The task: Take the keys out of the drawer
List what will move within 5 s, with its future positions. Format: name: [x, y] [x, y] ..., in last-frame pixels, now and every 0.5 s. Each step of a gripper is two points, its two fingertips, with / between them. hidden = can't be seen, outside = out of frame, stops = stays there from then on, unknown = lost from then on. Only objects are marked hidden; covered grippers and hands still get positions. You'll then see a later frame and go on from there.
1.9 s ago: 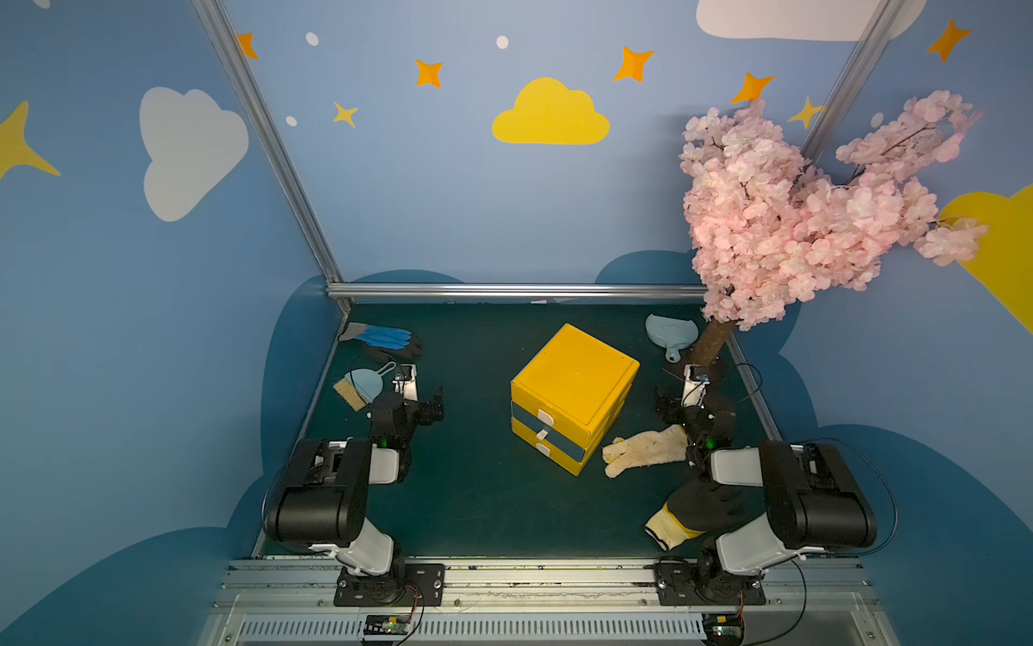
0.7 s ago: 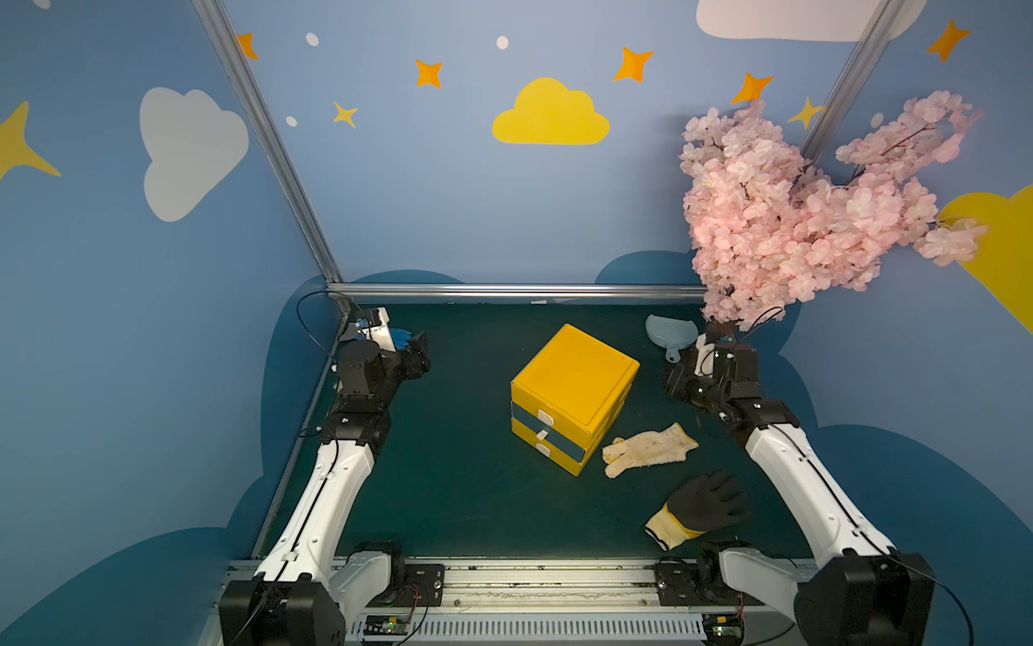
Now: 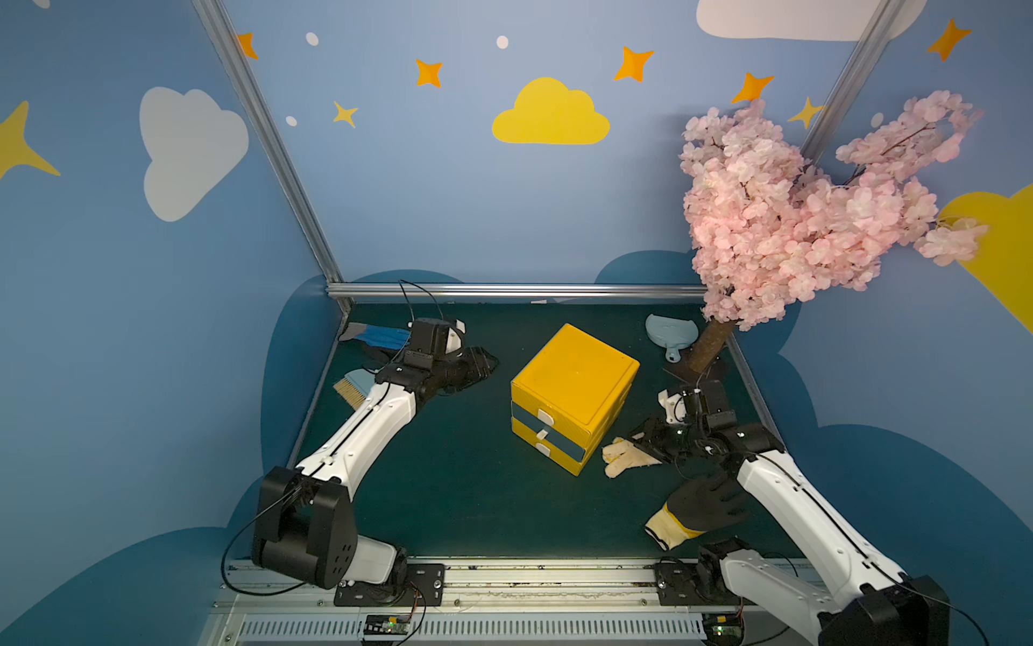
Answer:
yellow drawer cabinet: [575, 397] [573, 397] [562, 389] [543, 366] [537, 355] stops
yellow drawer with white handle: [571, 388] [570, 387] [561, 379] [543, 357] [537, 347] stops
robot's left gripper: [482, 370]/[499, 363] [500, 383]/[511, 369] [501, 393]/[510, 377] [490, 377]/[497, 360] [470, 368]/[478, 350] [495, 390]/[511, 373] [523, 405]/[535, 385] [524, 385]/[532, 364] [521, 383]/[528, 365] [519, 387]/[525, 369] [521, 395]/[526, 376]
robot's right gripper: [627, 435]/[635, 441] [611, 416]/[617, 422] [600, 403]/[607, 411] [580, 360]/[587, 368] [578, 348]/[586, 358] [608, 322]/[621, 331] [592, 336]/[606, 344] [573, 355]/[587, 361] [559, 366]/[573, 372] [578, 351]/[594, 357] [561, 363]/[576, 367]

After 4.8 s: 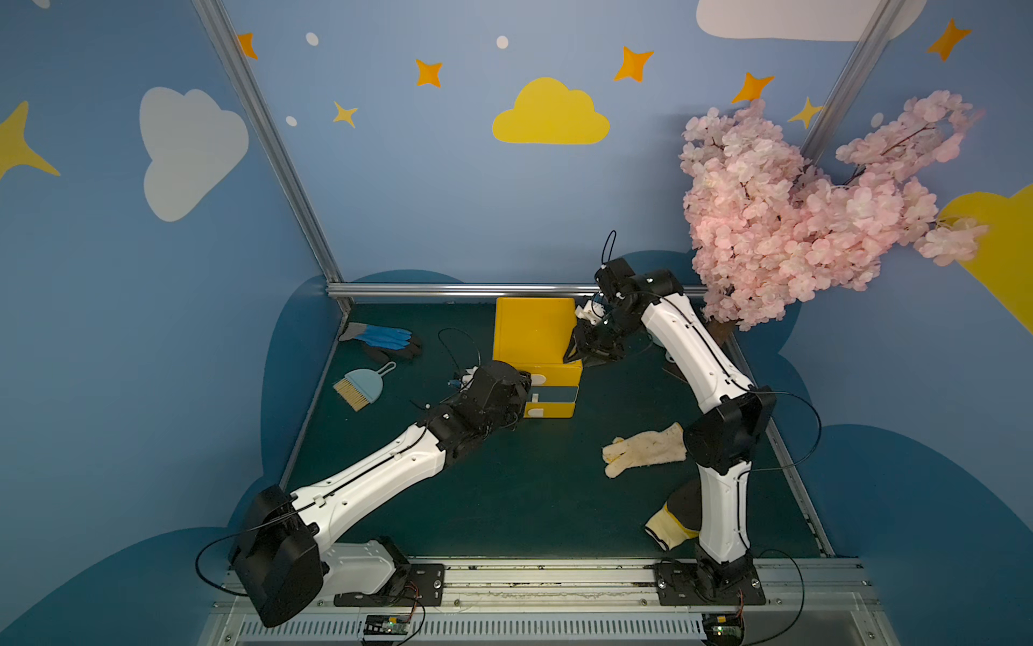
yellow drawer with white handle: [536, 349] [534, 350] [534, 350] [534, 350] [534, 350] [534, 350] [533, 358] [533, 370] [531, 376] [530, 383] [529, 390]
robot's left gripper: [522, 392]/[527, 374] [520, 397]/[526, 378] [528, 399]/[534, 380] [525, 392]/[530, 372] [525, 397]/[529, 376] [525, 398]/[529, 376] [523, 408]/[527, 385] [512, 424]/[518, 401] [516, 413]/[522, 389] [512, 420]/[516, 396] [498, 438]/[503, 413]

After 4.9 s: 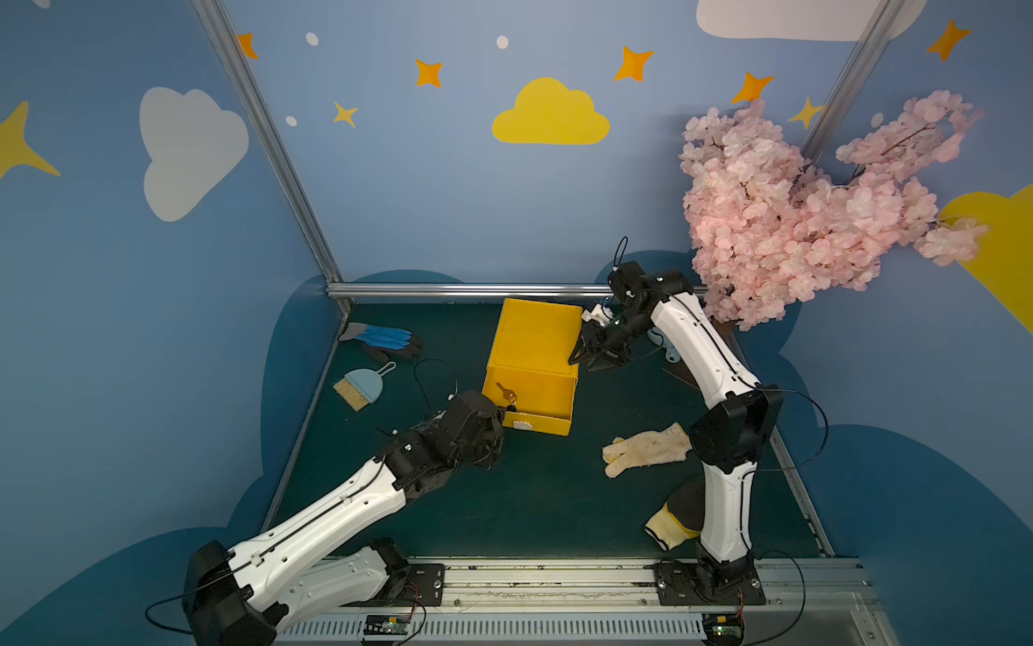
metal keys on a ring: [508, 397] [507, 404] [507, 404] [507, 404] [507, 404] [509, 404] [520, 406] [536, 402] hidden hidden hidden
robot's left gripper: [498, 436]/[503, 411] [494, 442]/[499, 416] [433, 420]/[445, 398] [446, 434]/[461, 418] [461, 423]/[473, 407] [468, 423]/[479, 407] [468, 425]/[479, 409] [468, 424]/[479, 408] [457, 408]/[469, 392] [455, 380]/[467, 365] [453, 371]/[468, 358]
robot's right gripper: [569, 362]/[584, 368] [572, 364]/[589, 369] [555, 372]/[569, 370] [510, 397]/[524, 387] [500, 404]/[514, 393] [501, 409]/[513, 397] [519, 395]/[523, 391] [524, 390]/[525, 389] [524, 377]/[524, 377] [542, 376]/[542, 375] [546, 429]/[546, 429]

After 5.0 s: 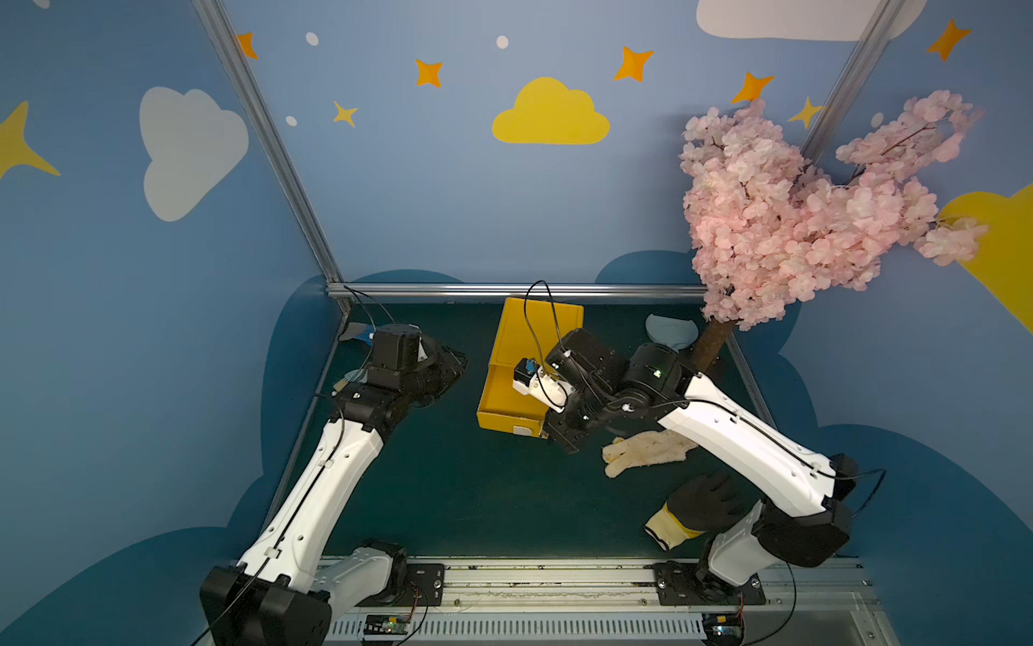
robot's left gripper: [451, 372]/[466, 358] [431, 386]/[448, 374] [445, 396]/[463, 387] [482, 384]/[502, 379] [497, 372]/[515, 366] [525, 379]/[543, 376] [488, 355]/[504, 352] [461, 380]/[475, 370] [457, 386]/[469, 375] [452, 383]/[464, 372] [448, 384]/[461, 372]
robot's right gripper: [543, 432]/[543, 431] [553, 491]/[553, 491] [572, 513]/[577, 498] [589, 500]/[597, 484] [585, 477]/[596, 465] [616, 433]/[629, 426] [568, 408]/[568, 408] [535, 375]/[535, 375] [545, 380]/[545, 380] [544, 391]/[545, 391] [529, 419]/[529, 419]

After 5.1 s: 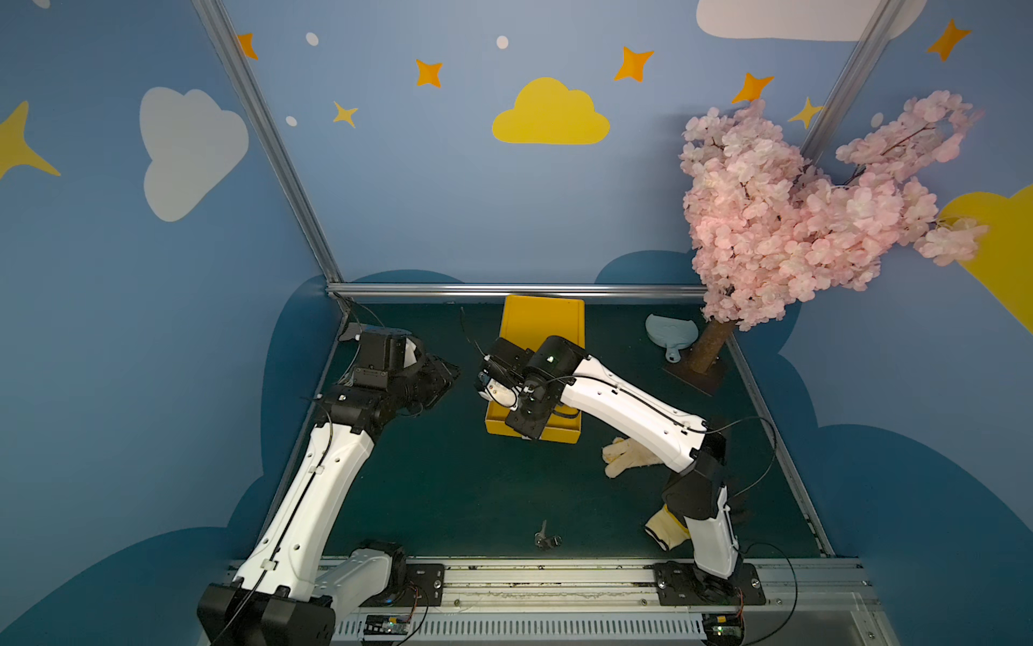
robot's left gripper: [448, 384]/[460, 372] [448, 383]/[460, 371] [449, 383]/[461, 370] [450, 384]/[465, 371] [450, 382]/[467, 372] [445, 380]/[461, 369] [441, 394]/[457, 381] [440, 402]/[456, 389] stops
robot's right gripper: [525, 424]/[526, 424] [518, 435]/[518, 435] [543, 401]/[549, 392] [559, 401]/[566, 392] [562, 402]/[569, 394] [555, 399]/[555, 399] [565, 390]/[565, 390] [567, 389]/[567, 388] [561, 393]/[561, 393] [553, 379]/[553, 379] [554, 409]/[560, 403]

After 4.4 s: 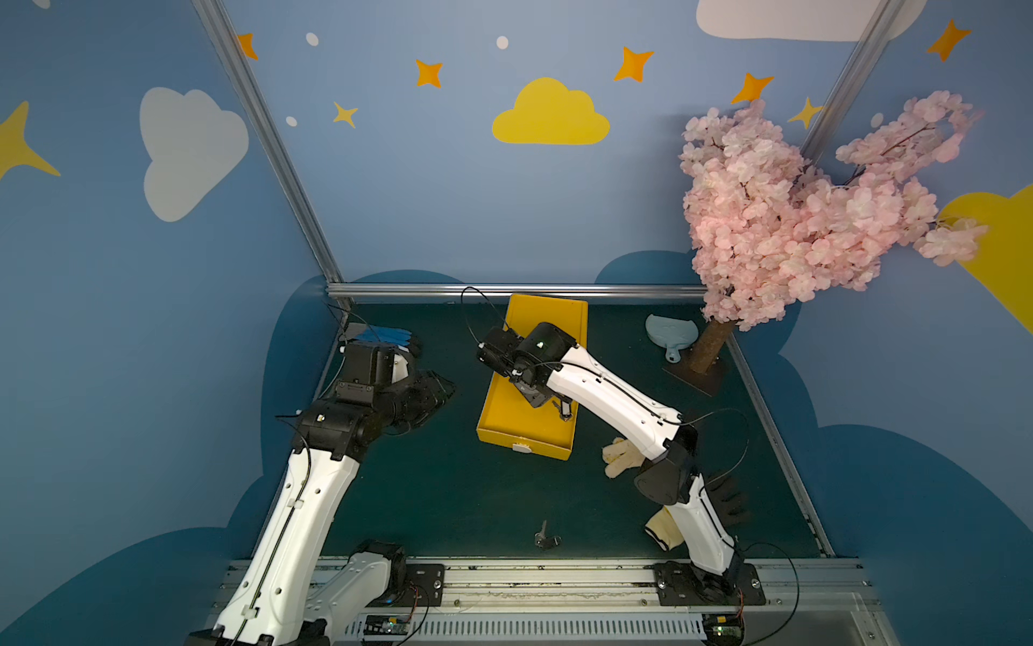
robot's left gripper: [439, 401]/[456, 388] [439, 401]/[456, 388] [439, 401]/[456, 389] [440, 400]/[457, 388] [439, 400]/[457, 388] [439, 394]/[456, 382] [441, 374]/[458, 363] [441, 377]/[459, 366] stops
robot's right gripper: [553, 378]/[553, 378] [556, 407]/[559, 403] [556, 420]/[567, 405] [566, 420]/[573, 409] [569, 420]/[570, 419] [550, 396]/[551, 395] [555, 411]/[563, 403] [553, 424]/[561, 415] [558, 431]/[565, 423] [559, 428]/[566, 419] [565, 428]/[570, 422]

